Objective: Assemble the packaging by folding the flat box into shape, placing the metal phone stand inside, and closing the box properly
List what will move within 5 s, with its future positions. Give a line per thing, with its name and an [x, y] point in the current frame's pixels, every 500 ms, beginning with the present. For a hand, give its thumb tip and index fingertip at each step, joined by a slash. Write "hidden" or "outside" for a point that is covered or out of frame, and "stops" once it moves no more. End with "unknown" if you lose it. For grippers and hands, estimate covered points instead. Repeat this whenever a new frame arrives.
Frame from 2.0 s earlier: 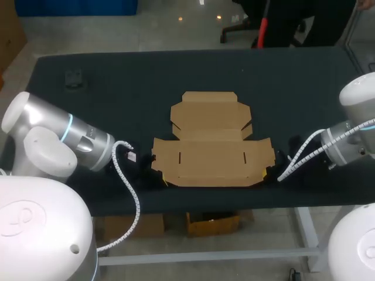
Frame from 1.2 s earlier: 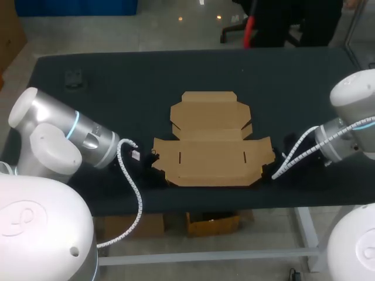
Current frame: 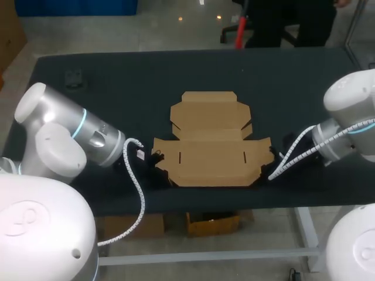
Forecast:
red and black stick: [243, 21] [253, 21] [261, 20] [261, 20] [258, 20] [257, 19] [257, 19] [255, 19] [251, 18] [255, 18] [247, 19]
hand on the right: [335, 4]/[339, 6] [349, 5]/[352, 9] [356, 9]/[359, 14] [357, 8]/[360, 12] [355, 8]/[358, 12] [353, 8]/[356, 13] [353, 8]/[356, 12] [352, 6]/[355, 11] [347, 6]/[351, 10] [350, 5]/[353, 9] [341, 4]/[344, 8]
robot's left gripper: [167, 182] [171, 181] [173, 179] [175, 178] [177, 177] [179, 177] [183, 178] [187, 180] stops
robot's right gripper: [261, 179] [260, 178] [258, 178] [256, 176] [254, 175] [253, 175] [249, 175] [246, 177] [248, 181] [247, 183] [244, 177]

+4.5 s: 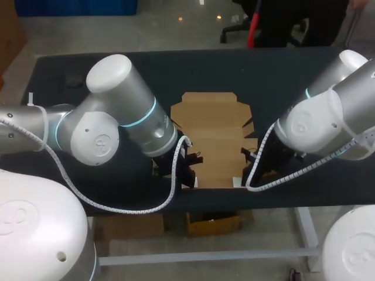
red and black stick: [255, 18] [247, 19] [238, 20] [229, 21] [229, 17] [244, 33] [223, 103] [196, 104] [194, 86] [238, 7] [212, 28]
hand on the left: outside outside outside outside outside outside [229, 43]/[215, 50] [206, 49]/[193, 56] [194, 52]/[182, 59] outside outside
hand on the right: [350, 5]/[353, 9] [341, 4]/[344, 8] [331, 4]/[335, 7] [324, 3]/[328, 6] outside [309, 3]/[312, 6] [304, 2]/[308, 4] [283, 2]/[287, 5] [291, 7]/[295, 9] [311, 13]/[315, 18] [306, 13]/[310, 19]
robot's left gripper: [190, 181] [189, 180] [179, 173] [166, 161] [155, 149] [146, 135] [144, 125] [142, 120] [142, 120] [144, 120] [144, 118]
robot's right gripper: [247, 183] [244, 177] [253, 172] [265, 163] [274, 149] [280, 134] [280, 124] [281, 123] [282, 123] [282, 120] [281, 116]

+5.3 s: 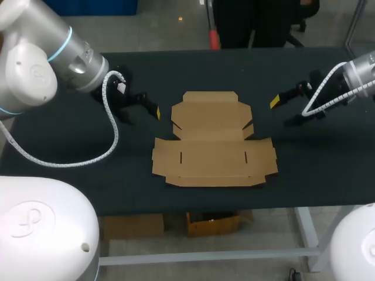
red and black stick: [213, 29] [213, 28] [222, 25] [231, 24] [237, 23] [240, 22] [243, 21] [250, 20] [243, 20] [224, 22] [217, 25]
hand on the right: [301, 2]/[305, 5] outside [321, 2]/[324, 4] [329, 3]/[332, 5] [332, 3]/[335, 6] [331, 4]/[334, 7] [329, 4]/[334, 7] [337, 4]/[341, 7] [338, 5]/[342, 8] outside outside
robot's left gripper: [143, 117] [140, 118] [136, 117] [134, 118] [131, 121] [130, 129] [131, 140] [126, 149] [127, 148] [128, 148] [124, 154]
robot's right gripper: [283, 115] [284, 114] [289, 114] [293, 117] [299, 120] [307, 127] [311, 137] [318, 145] [319, 145] [318, 145] [321, 150]

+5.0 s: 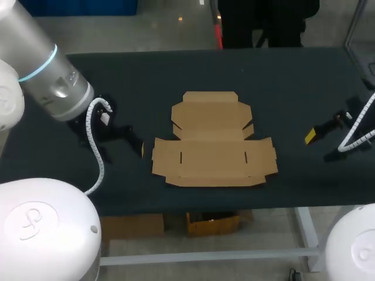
red and black stick: [217, 25] [241, 26] [270, 23] [266, 22] [253, 23] [273, 22] [293, 20] [298, 20] stops
robot's left gripper: [124, 154] [122, 161] [126, 168] [129, 171] [133, 176] [138, 178] [142, 182] [141, 183] [144, 180] [152, 180] [153, 181]
robot's right gripper: [321, 150] [318, 153] [316, 161] [312, 168] [301, 173] [293, 177] [289, 180] [290, 180] [288, 179] [284, 183] [278, 183]

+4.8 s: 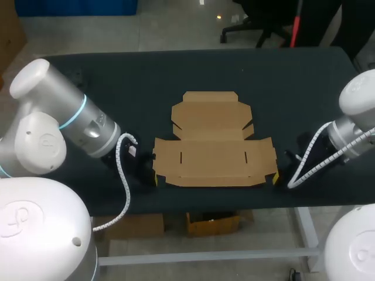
robot's left gripper: [152, 181] [153, 181] [156, 182] [156, 182] [159, 183] [162, 183] [163, 183] [162, 184] [163, 184] [162, 183] [164, 181]
robot's right gripper: [280, 182] [277, 183] [274, 183] [272, 183] [271, 183] [270, 182] [268, 181] [267, 181] [267, 181] [266, 182] [264, 180]

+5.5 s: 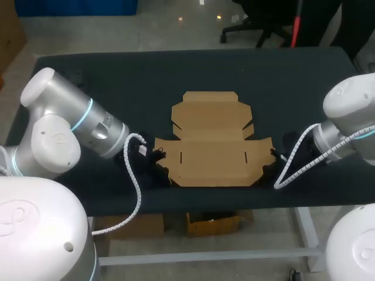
robot's left gripper: [167, 179] [169, 179] [171, 178] [174, 178] [177, 177] [180, 177] [184, 177] [187, 179] [188, 181] [187, 184] [177, 178]
robot's right gripper: [263, 179] [261, 177] [256, 176] [254, 177] [252, 178] [250, 179] [248, 182] [248, 185] [247, 186] [249, 184] [265, 182]

